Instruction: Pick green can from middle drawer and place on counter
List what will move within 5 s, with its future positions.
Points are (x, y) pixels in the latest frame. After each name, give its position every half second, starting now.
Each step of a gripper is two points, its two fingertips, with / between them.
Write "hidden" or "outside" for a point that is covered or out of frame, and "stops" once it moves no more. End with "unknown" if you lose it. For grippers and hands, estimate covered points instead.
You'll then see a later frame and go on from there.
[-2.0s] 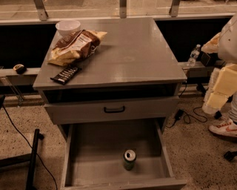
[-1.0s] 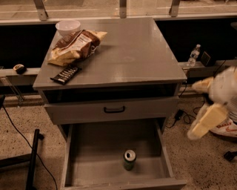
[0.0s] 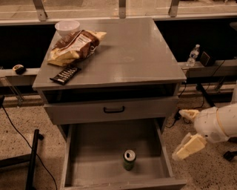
green soda can: (130, 160) (130, 160) (130, 160) (130, 160) (130, 160) (130, 160) (130, 160) (130, 157) (134, 152) (149, 133) (159, 111)
white robot gripper with yellow fingers: (180, 112)/(174, 157) (169, 118)/(160, 161) (166, 118)/(153, 159) (154, 120)/(145, 160) (141, 131)/(138, 171) (132, 140)/(131, 178) (127, 145)/(123, 173) (125, 148)/(121, 165) (129, 144)/(126, 158) (142, 124)/(139, 140) (150, 104)/(149, 120)

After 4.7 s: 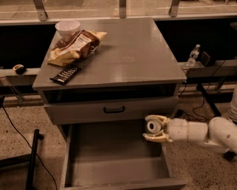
green soda can: (153, 127) (162, 103) (170, 89) (168, 84) (163, 82) (159, 82) (157, 83) (158, 86) (160, 85) (161, 79) (157, 65)
white robot gripper with yellow fingers: (146, 118)/(143, 135) (152, 96)/(152, 113) (160, 82)/(160, 99) (158, 77)/(158, 93) (153, 71)/(155, 87) (148, 66)/(153, 84) (147, 66)/(152, 84) (149, 69)/(153, 87) (152, 67)/(154, 86) (152, 61)/(154, 80) (149, 47)/(151, 66)

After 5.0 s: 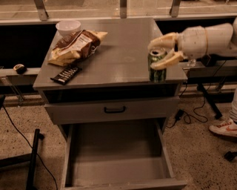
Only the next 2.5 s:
green soda can: (157, 65) (166, 49) (164, 48) (156, 55) (155, 56) (154, 57)
white robot gripper with yellow fingers: (149, 47)/(151, 66) (160, 30)/(160, 51) (160, 29)/(157, 48) (153, 36)/(148, 52) (153, 37)/(146, 52) (153, 37)/(145, 58)

